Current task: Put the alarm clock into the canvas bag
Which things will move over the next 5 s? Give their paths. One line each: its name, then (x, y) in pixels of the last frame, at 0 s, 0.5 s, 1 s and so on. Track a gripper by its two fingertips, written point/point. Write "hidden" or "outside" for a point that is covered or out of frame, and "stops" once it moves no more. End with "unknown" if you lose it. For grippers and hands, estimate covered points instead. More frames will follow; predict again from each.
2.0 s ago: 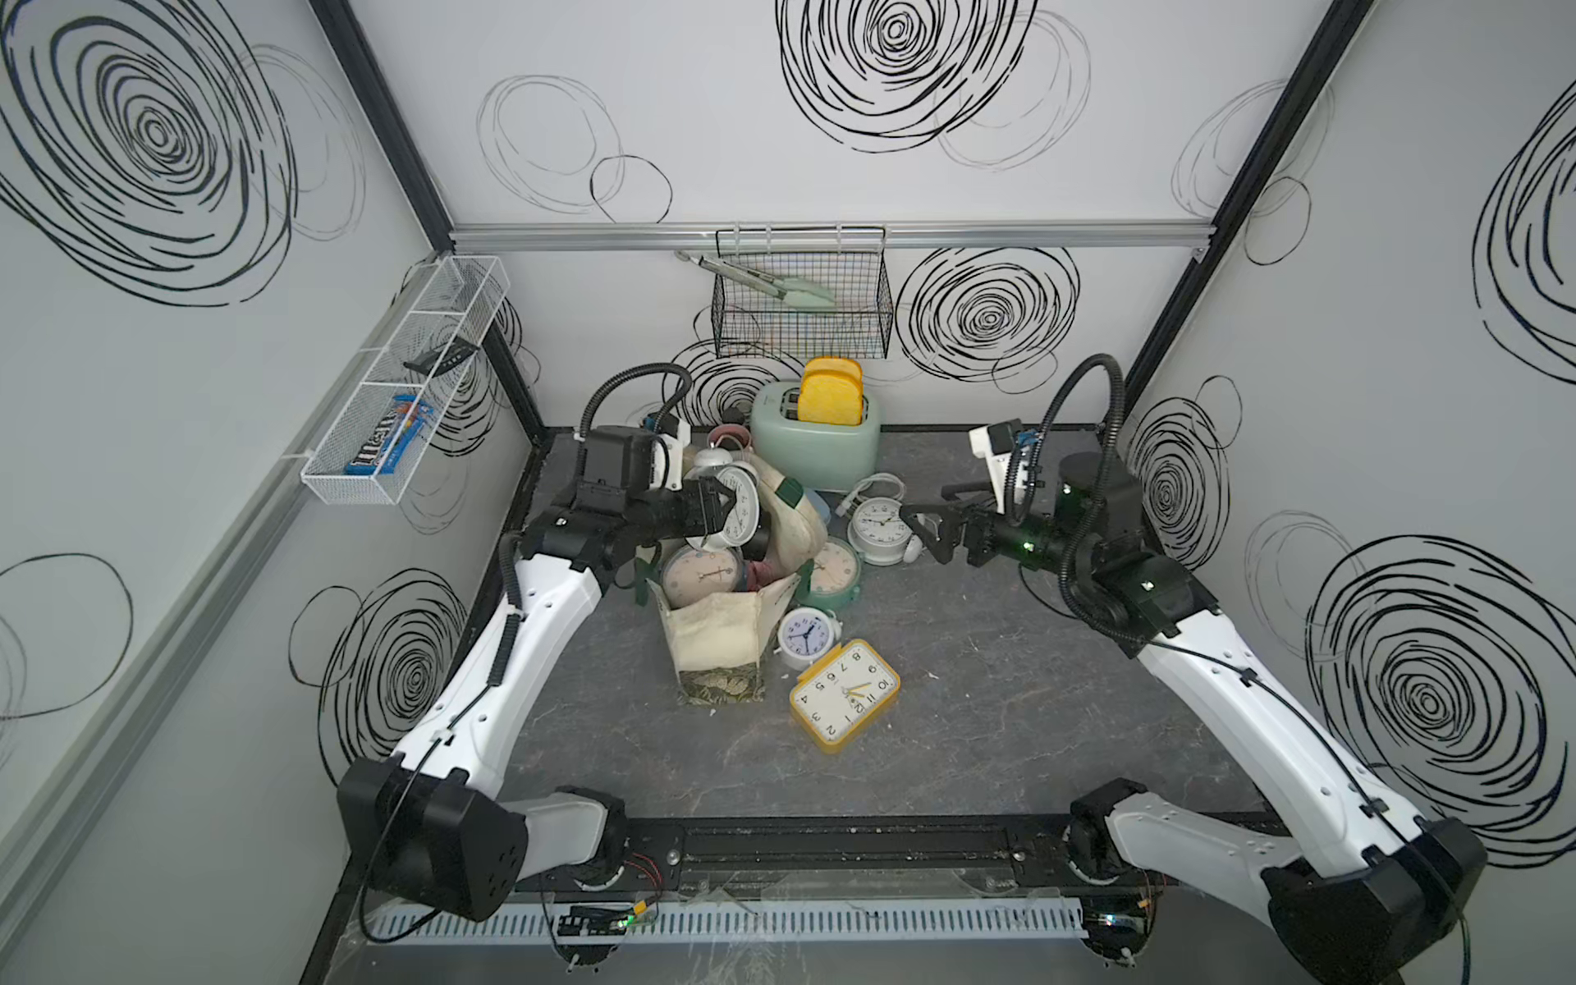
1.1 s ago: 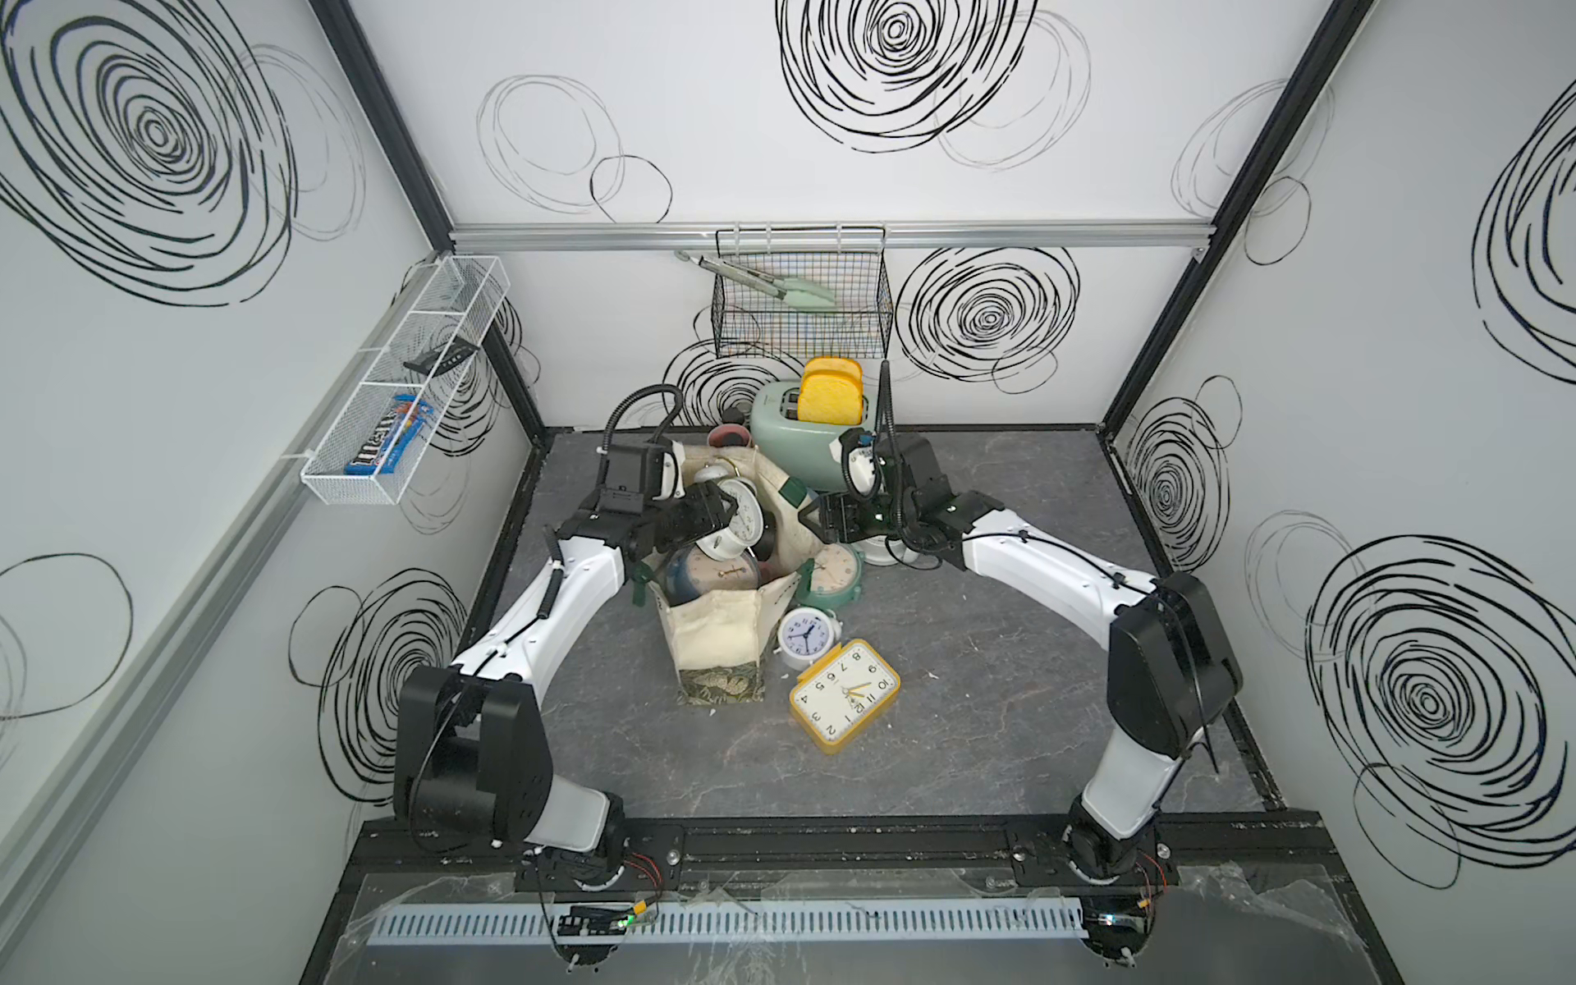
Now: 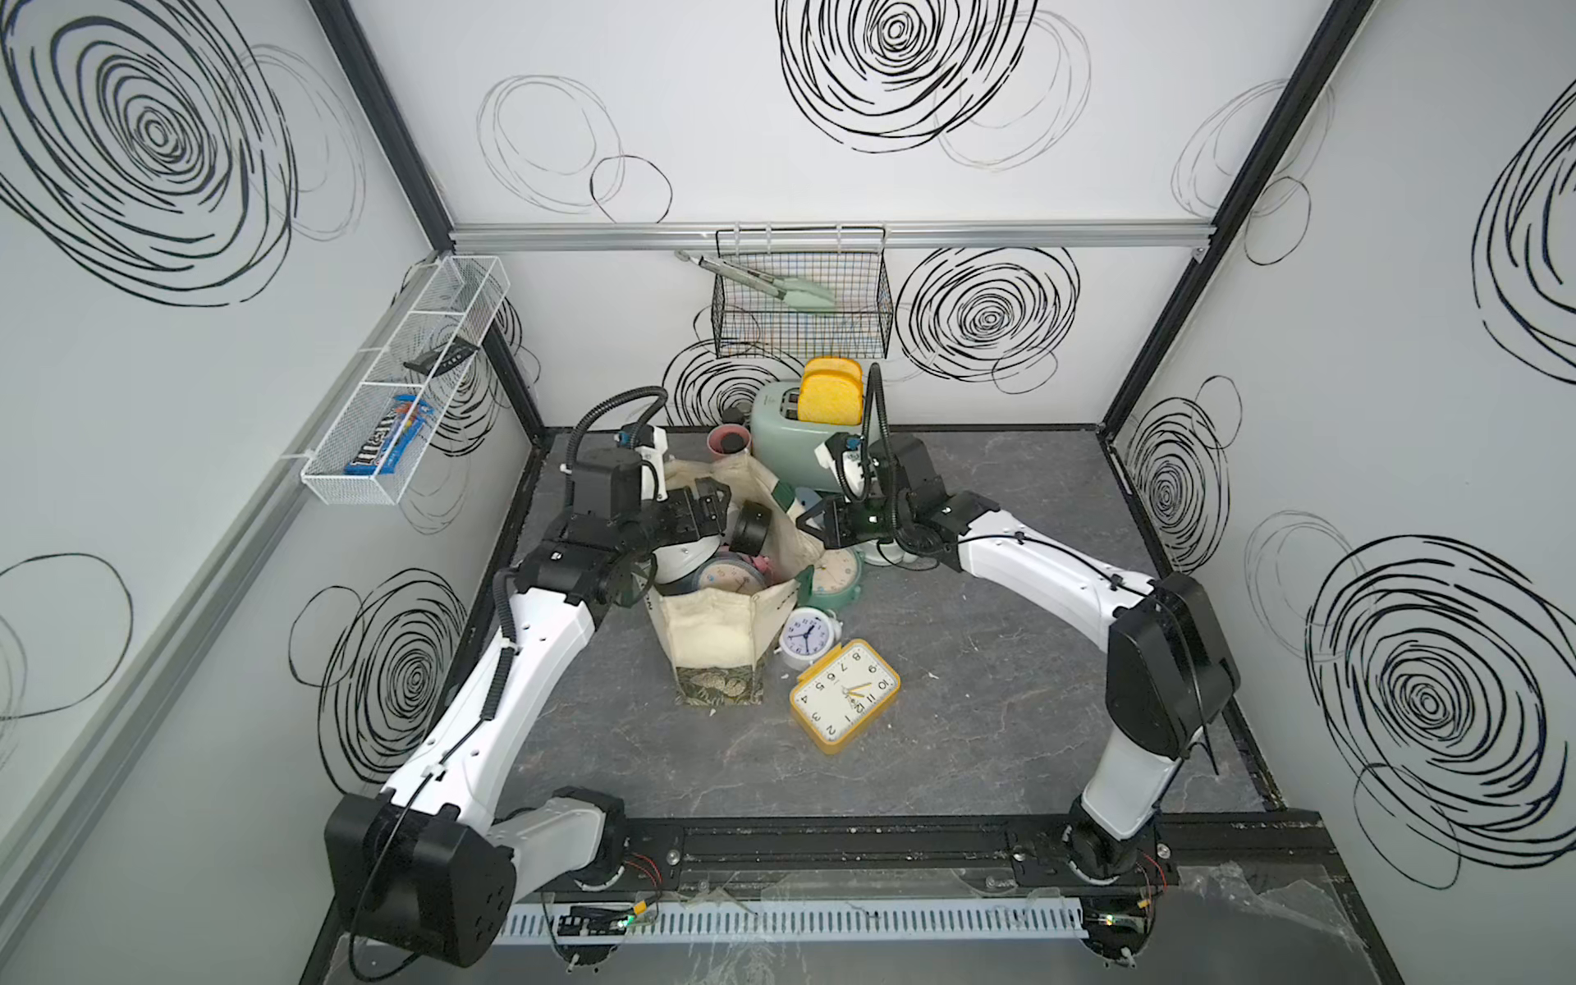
white twin-bell alarm clock: (882, 527) (882, 527) (882, 527) (882, 527) (882, 527) (883, 527) (889, 527) (915, 528) (928, 509) (928, 493) (932, 491)
left gripper: (729, 492)/(724, 525) (771, 510)/(766, 542) (759, 532)/(774, 566) (748, 554)/(782, 589) (736, 576)/(791, 613) (732, 572)/(789, 608) (725, 573)/(781, 606) (721, 575)/(778, 607) (741, 576)/(797, 613) (785, 564)/(845, 605) (838, 544)/(902, 586)
right gripper: (795, 520)/(810, 505) (798, 507)/(813, 495) (840, 516)/(853, 501) (882, 525)/(893, 506) (923, 534)/(933, 512) (924, 534)/(934, 513) (929, 522)/(939, 505) (935, 513)/(945, 499) (941, 489)/(951, 480) (946, 472)/(957, 465) (952, 467)/(963, 461)

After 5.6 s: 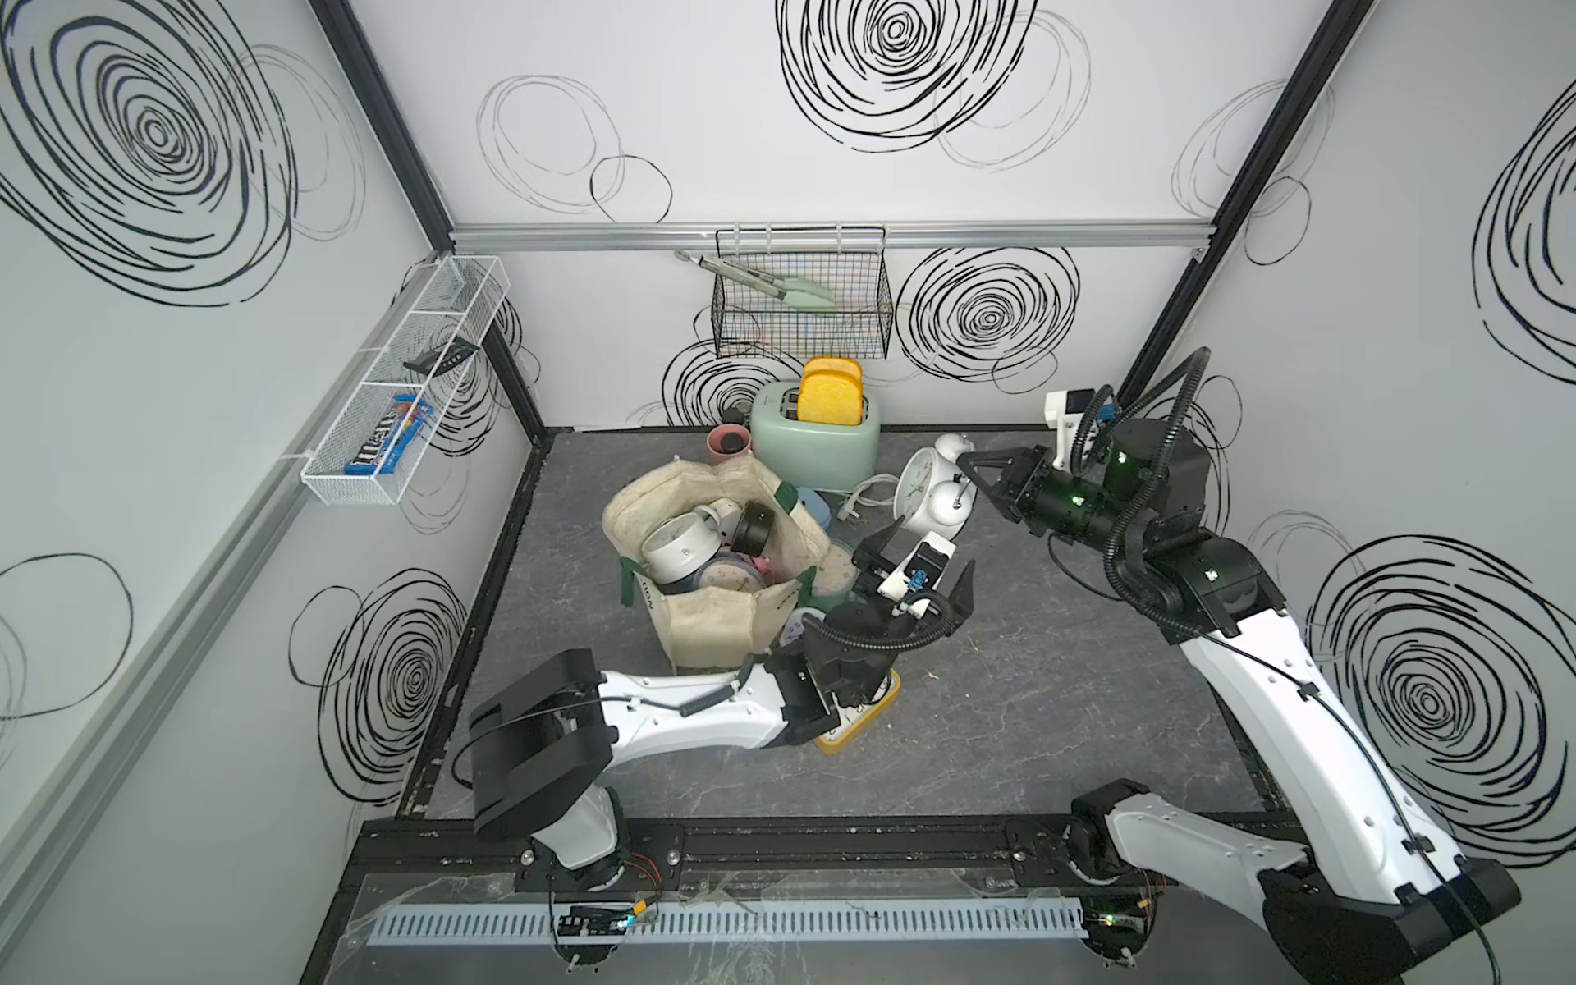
white twin-bell alarm clock: (936, 488) (931, 493) (925, 498) (872, 503) (786, 508) (720, 522) (736, 560) stops
left gripper: (901, 520)/(970, 564) (900, 515)/(959, 547) (899, 511)/(948, 531) (860, 507)/(896, 527) (795, 503)/(818, 531) (743, 500)/(757, 534) (741, 500)/(759, 531) (738, 501)/(755, 531) (735, 507)/(738, 539) (741, 529)/(749, 559) (744, 547)/(766, 574)
right gripper: (958, 460)/(970, 456) (952, 465)/(965, 458) (946, 469)/(960, 460) (903, 485)/(918, 473) (836, 510)/(853, 495) (784, 528)/(800, 512) (785, 525)/(800, 510) (782, 523)/(799, 509) (786, 517)/(807, 502) (846, 528)/(868, 515) (857, 544)/(874, 527)

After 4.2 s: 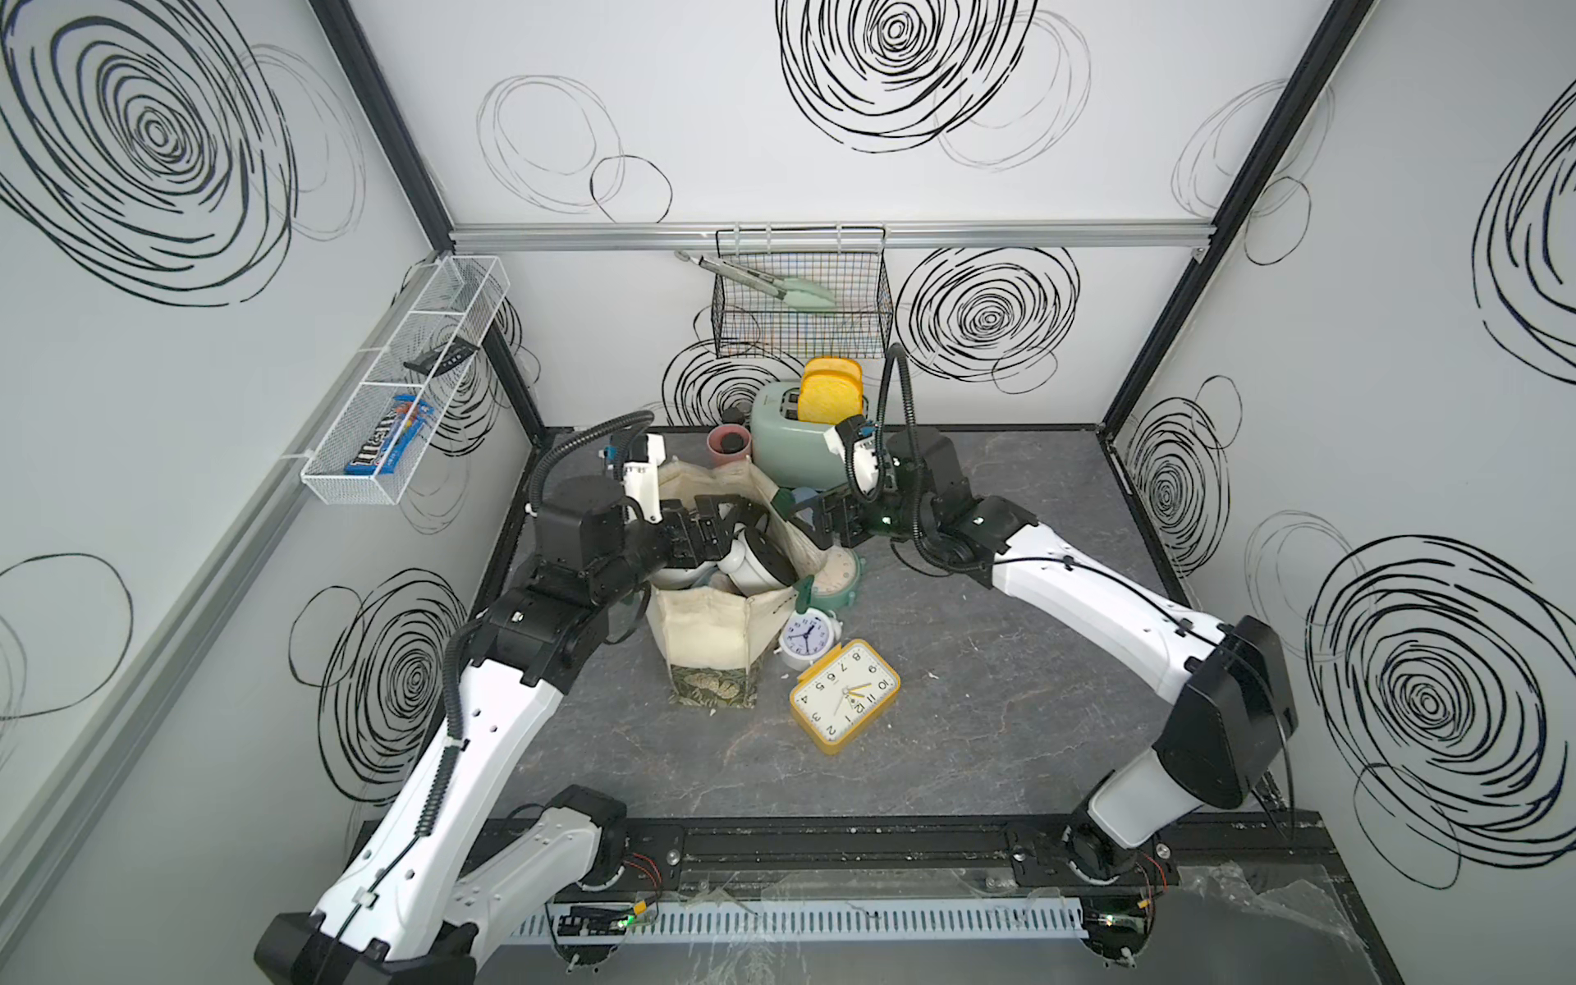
left gripper: (734, 510)/(731, 542) (746, 542)/(761, 571) (744, 547)/(766, 573) (742, 547)/(764, 571) (738, 547)/(760, 572) (736, 548)/(758, 573) (735, 549)/(757, 573) (732, 558)/(762, 585) (729, 572)/(771, 604) (726, 586)/(781, 623) (715, 599)/(772, 636)
right gripper: (788, 515)/(810, 500) (884, 537)/(906, 525) (841, 543)/(856, 527) (816, 541)/(828, 526) (819, 535)/(832, 520) (835, 525)/(848, 510) (851, 514)/(865, 499) (859, 517)/(871, 501) (861, 529)/(870, 512) (864, 542)/(869, 522) (871, 588)/(872, 562)

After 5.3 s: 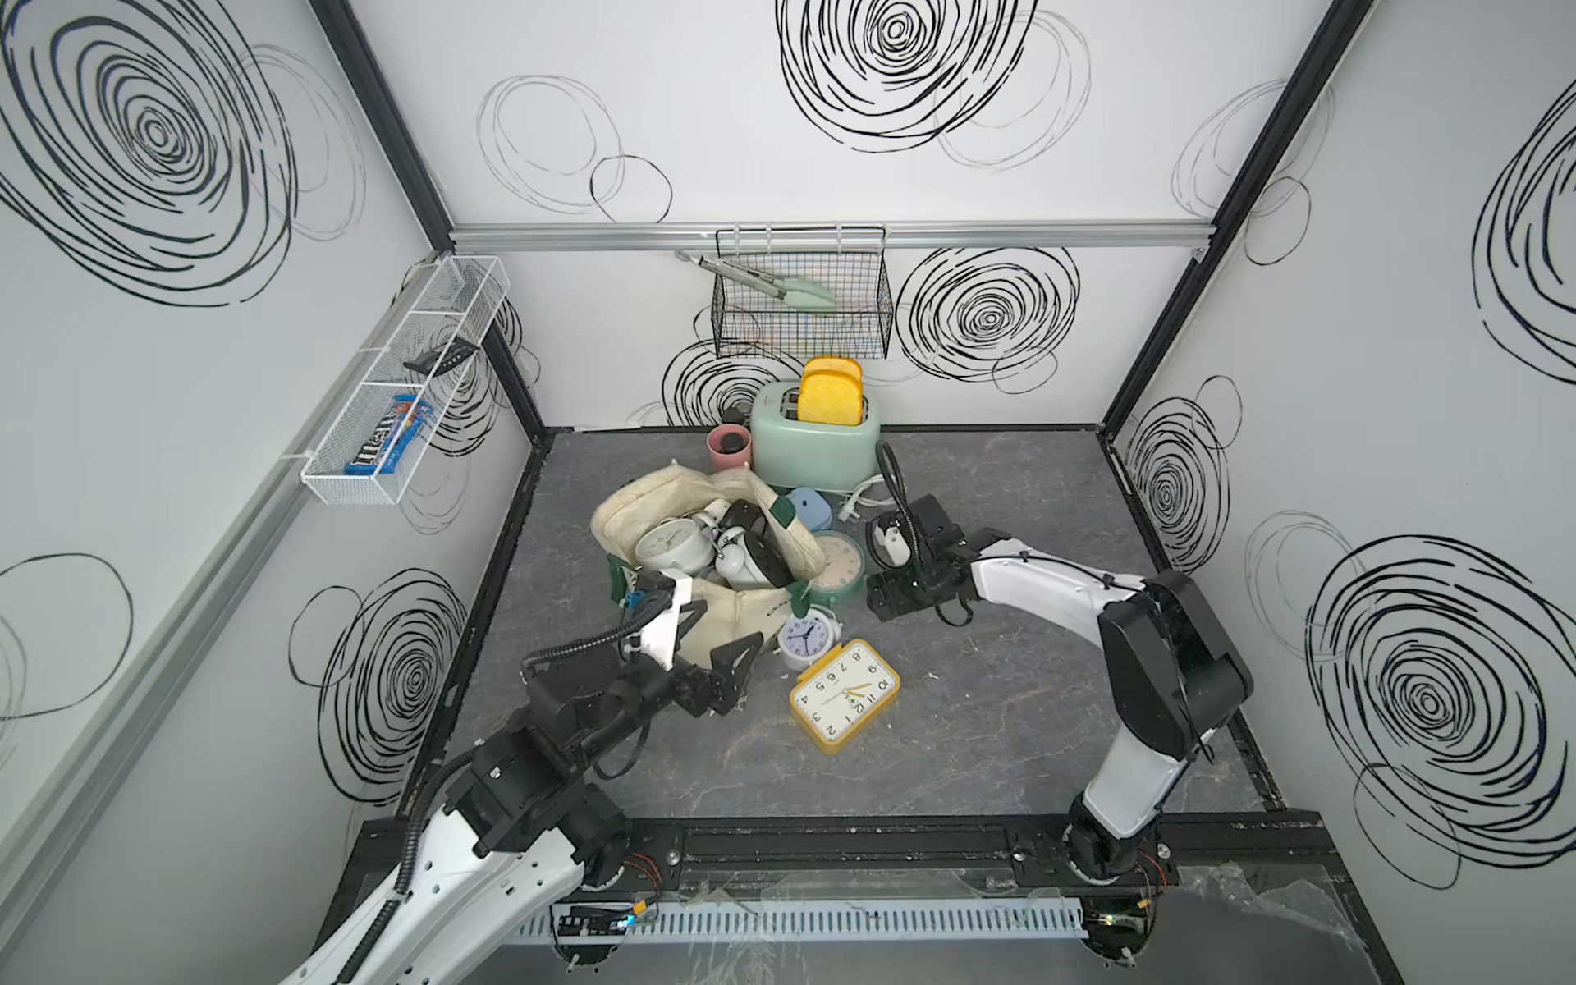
green round alarm clock: (830, 566) (830, 566) (830, 566) (830, 566) (830, 566) (830, 566) (842, 561) (904, 500) (920, 490) (923, 490) (899, 490)
left gripper: (704, 603)/(763, 640) (709, 608)/(766, 643) (713, 615)/(769, 650) (717, 621)/(771, 655) (717, 621)/(771, 655) (717, 621)/(771, 655) (709, 616)/(766, 648) (756, 561)/(808, 589) (869, 533)/(898, 554) (913, 511)/(914, 543) (895, 506)/(886, 538)
right gripper: (869, 606)/(869, 579) (845, 606)/(842, 581) (835, 609)/(831, 584) (826, 610)/(822, 585) (823, 606)/(818, 581) (823, 606)/(818, 581) (842, 603)/(840, 579) (894, 549)/(923, 539) (910, 551)/(944, 537) (910, 554)/(946, 537) (889, 559)/(932, 538)

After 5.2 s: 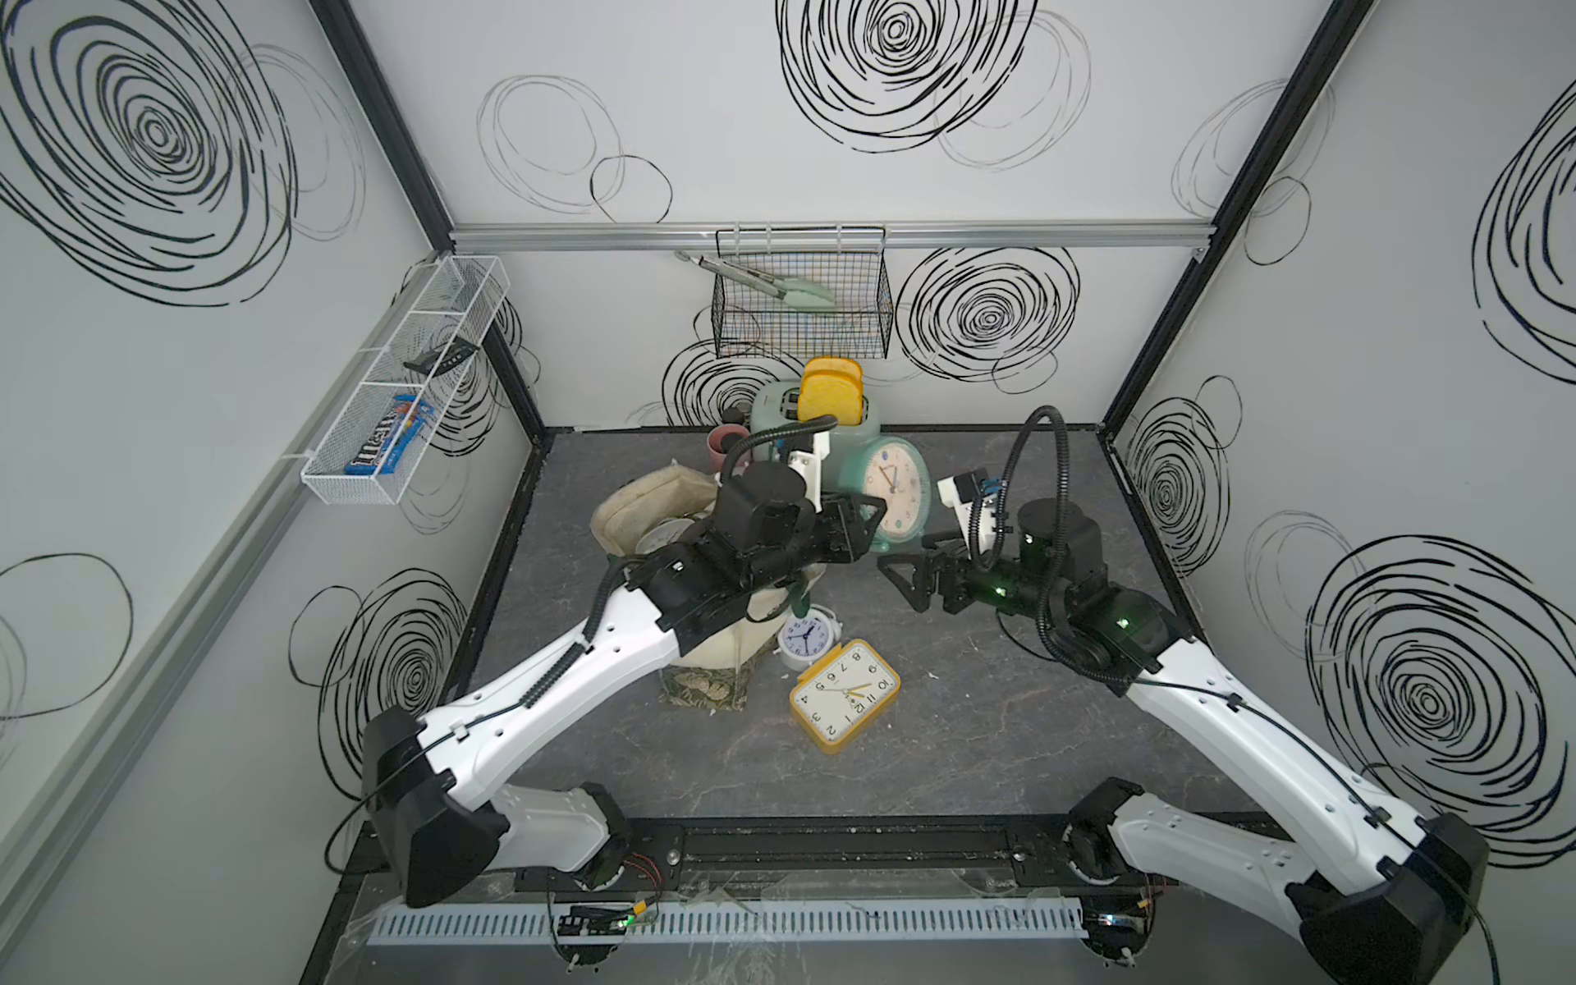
green round alarm clock: (886, 490) (715, 486) (711, 521) (726, 512) stops
left gripper: (884, 505)/(872, 537) (718, 500)/(706, 534) (709, 524)/(694, 553) (723, 513)/(708, 541) (726, 491)/(714, 525) (753, 509)/(753, 550) (782, 550)/(795, 596) (790, 643)/(808, 682) (806, 672)/(820, 710) (820, 672)/(823, 715) (846, 668)/(843, 714)
right gripper: (879, 561)/(926, 539) (824, 566)/(865, 545) (801, 556)/(831, 537) (798, 550)/(825, 533) (795, 549)/(823, 532) (820, 545)/(856, 527) (854, 557)/(896, 538) (898, 636)/(930, 618) (914, 684)/(940, 666) (904, 701)/(927, 682) (900, 681)/(924, 660)

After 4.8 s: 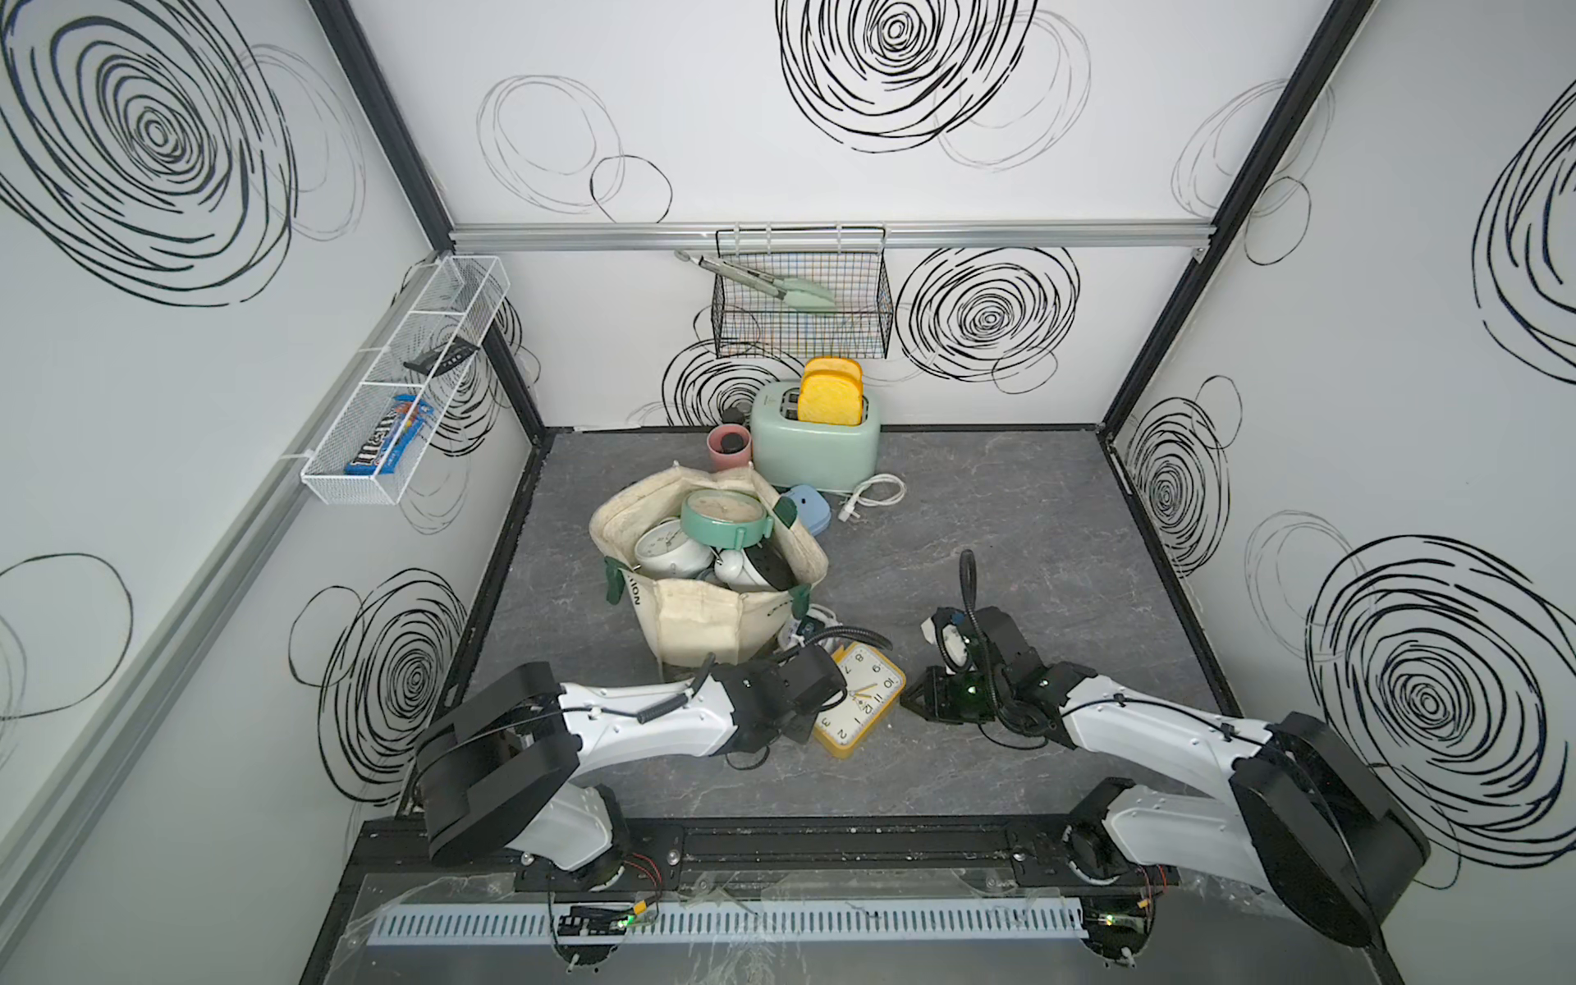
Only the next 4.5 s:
yellow rectangular alarm clock: (852, 697) (880, 671) (899, 652) (906, 652) (904, 650) (904, 650) (904, 650) (904, 650) (904, 649) (904, 633)
left gripper: (830, 670)/(823, 717) (878, 665)/(886, 710) (925, 641)/(932, 690) (888, 622)/(906, 661) (745, 612)/(801, 644) (731, 623)/(783, 658) stops
right gripper: (899, 699)/(921, 680) (903, 643)/(930, 621) (946, 561)/(976, 547) (951, 602)/(981, 592) (896, 692)/(925, 674) (891, 686)/(915, 666) (910, 637)/(935, 616) (899, 637)/(929, 619) (872, 687)/(902, 661) (883, 658)/(909, 632)

